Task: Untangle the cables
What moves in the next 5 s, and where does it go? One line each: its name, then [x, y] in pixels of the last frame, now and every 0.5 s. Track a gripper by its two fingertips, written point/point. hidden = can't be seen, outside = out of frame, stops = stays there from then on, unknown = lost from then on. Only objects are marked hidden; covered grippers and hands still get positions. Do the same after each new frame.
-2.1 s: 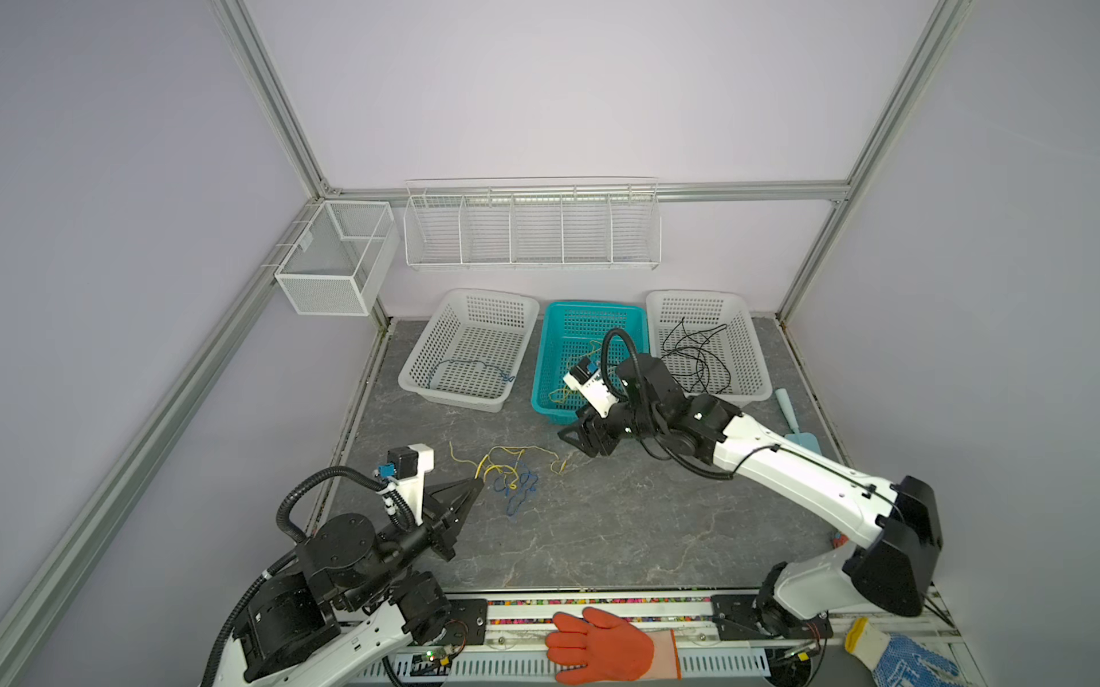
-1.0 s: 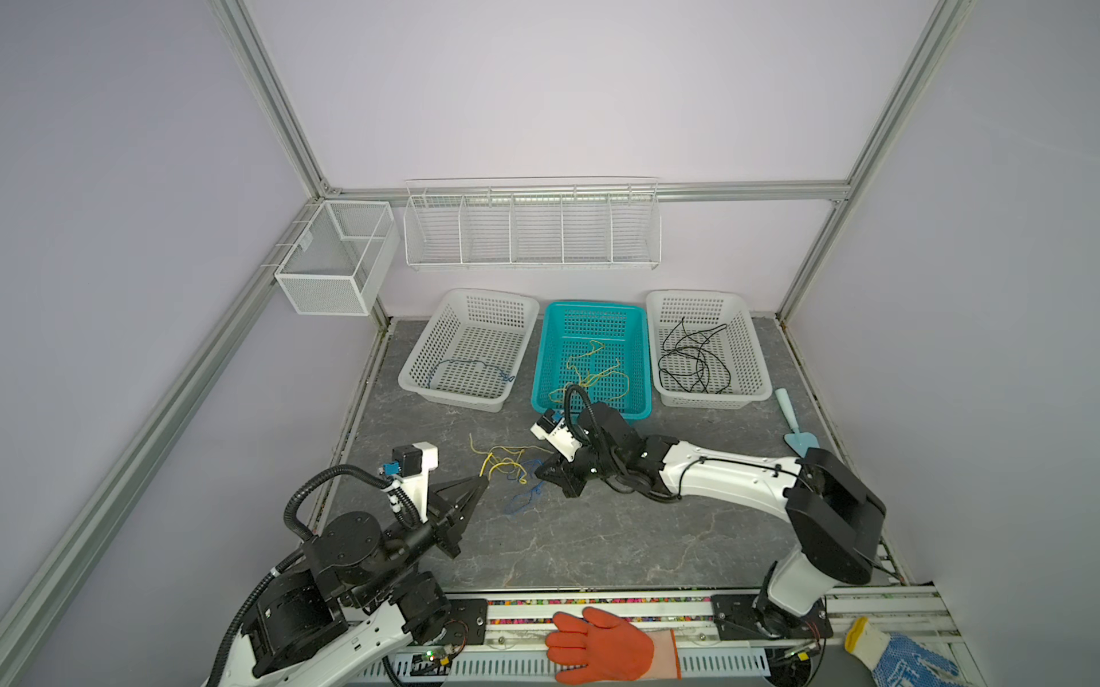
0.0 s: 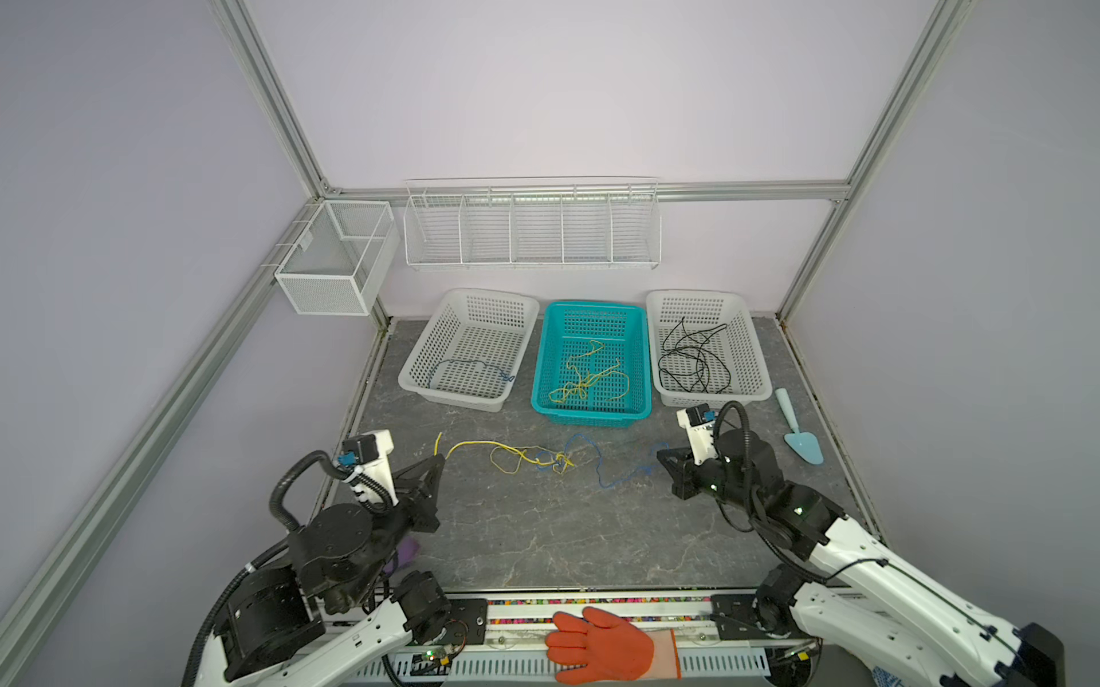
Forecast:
yellow cable: [502, 452] [492, 444] [510, 445] [532, 449] [535, 452] [578, 431] [580, 448] [591, 460] [596, 467] [596, 469] [578, 490]
blue cable: [596, 465] [606, 463] [602, 491] [612, 514] [629, 495] [645, 500] [647, 500] [646, 505] [643, 507] [641, 508] [633, 514]
left gripper: [442, 455]/[443, 459] [437, 445]/[440, 449] [469, 438]/[473, 442] [478, 443]/[481, 447] [448, 455]/[450, 460] [429, 458]/[431, 464] [504, 471]/[505, 480] [579, 477]/[577, 486] [579, 483]/[576, 489] [572, 481]/[569, 486] [584, 482]/[582, 487]
right gripper: [657, 453]/[658, 459] [664, 464]/[667, 470] [640, 478]/[650, 489] [619, 480]/[632, 494] [634, 457]/[640, 466] [654, 450]/[656, 458] [652, 456]/[655, 465] [644, 462]/[650, 472] [641, 462]/[648, 474] [639, 464]/[646, 476] [631, 467]/[636, 476]

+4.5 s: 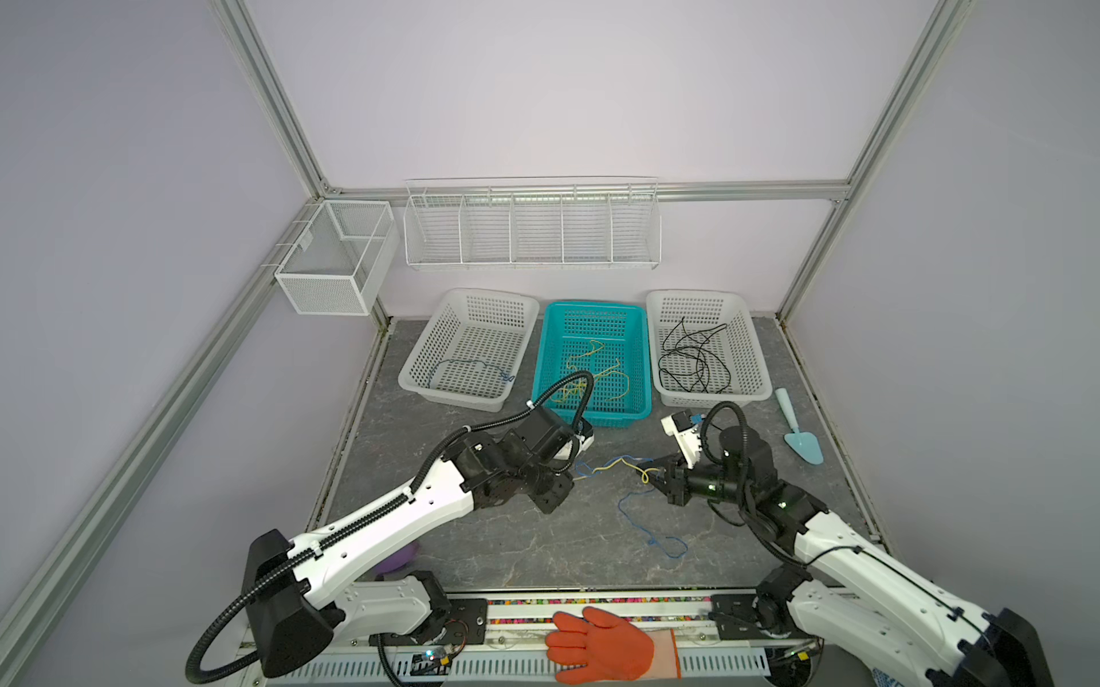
yellow cable: [596, 469] [578, 490] [562, 501] [541, 491] [488, 428] [540, 417] [564, 381] [583, 368] [587, 368] stops
left gripper: [572, 481]/[569, 486] [584, 482]/[582, 487] [586, 475]/[587, 480] [550, 449]/[552, 454] [456, 408]/[473, 410] [548, 376]/[552, 381] [581, 340]/[581, 347] [598, 330]/[596, 338] [608, 349]/[604, 358] [618, 368]/[612, 378] [622, 398]/[615, 409]
right gripper: [639, 464]/[646, 476] [631, 467]/[636, 476] [625, 469]/[628, 476] [620, 469]/[624, 476] [639, 481]/[642, 488] [646, 469]/[650, 476] [658, 465]/[662, 472] [658, 465]/[662, 472] [644, 465]/[648, 471] [630, 464]/[633, 470] [617, 468]/[620, 473]

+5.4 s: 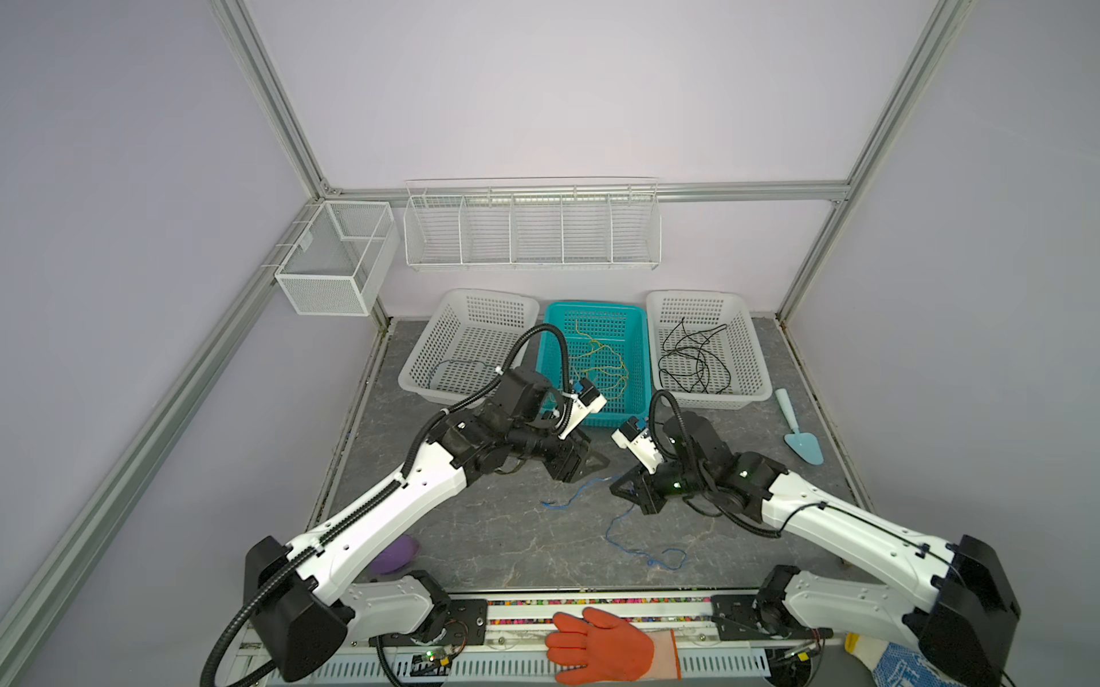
blue cable: [615, 524] [611, 524] [609, 521] [610, 517] [586, 497] [527, 455] [480, 402] [473, 363] stops
left gripper: [608, 460]/[602, 471] [602, 477]/[599, 483] [601, 484]/[600, 489] [603, 481]/[601, 487] [592, 470]/[593, 475] [538, 426]/[541, 431] [486, 382]/[489, 388] [470, 353]/[472, 360] [479, 337]/[481, 347] [479, 328]/[481, 349] [471, 343]/[481, 366]
right gripper: [610, 486]/[614, 491] [604, 486]/[607, 491] [599, 483]/[602, 488] [600, 480]/[603, 485] [597, 460]/[596, 470] [639, 439]/[620, 463] [666, 434]/[637, 466] [656, 447]/[629, 479] [646, 453]/[622, 484] [631, 465]/[605, 491] [595, 469]/[574, 488]

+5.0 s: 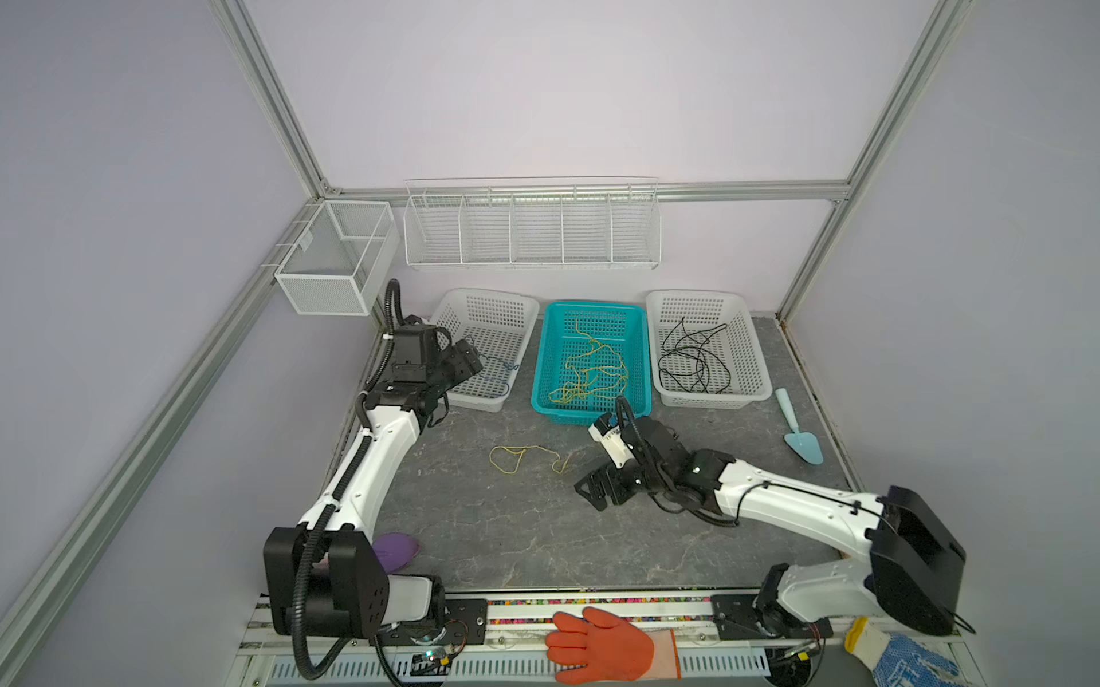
thin yellow cable: [533, 459] [533, 459] [524, 465] [521, 465] [533, 444] [556, 408] [579, 373] [583, 382] stops
left gripper: [471, 343]/[481, 366] [474, 365]/[485, 388] [480, 347]/[493, 370] [485, 330]/[499, 353] [487, 318]/[499, 341] [483, 307]/[496, 330] [479, 295]/[493, 319] [490, 328]/[504, 353] [501, 343]/[514, 369] [485, 377]/[498, 405] [459, 409]/[471, 438]
right gripper: [595, 469]/[574, 488] [568, 459]/[560, 472] [559, 454]/[559, 464] [563, 451]/[565, 459] [577, 432]/[579, 439] [598, 401]/[599, 409] [619, 369]/[619, 378] [620, 369]/[620, 378] [626, 366]/[628, 379] [675, 382]/[678, 409] [706, 415]/[708, 445]

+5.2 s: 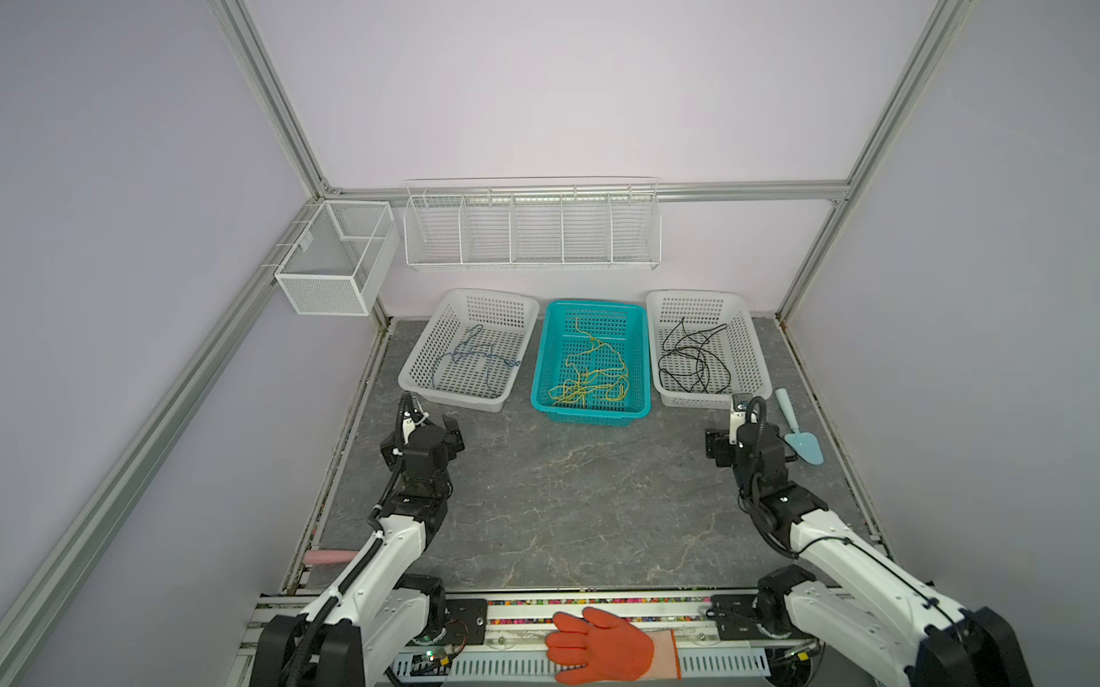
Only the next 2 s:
right gripper: [706, 429]/[708, 455] [717, 419]/[717, 440] [719, 411]/[720, 433] [720, 405]/[719, 428] [720, 402]/[718, 424]

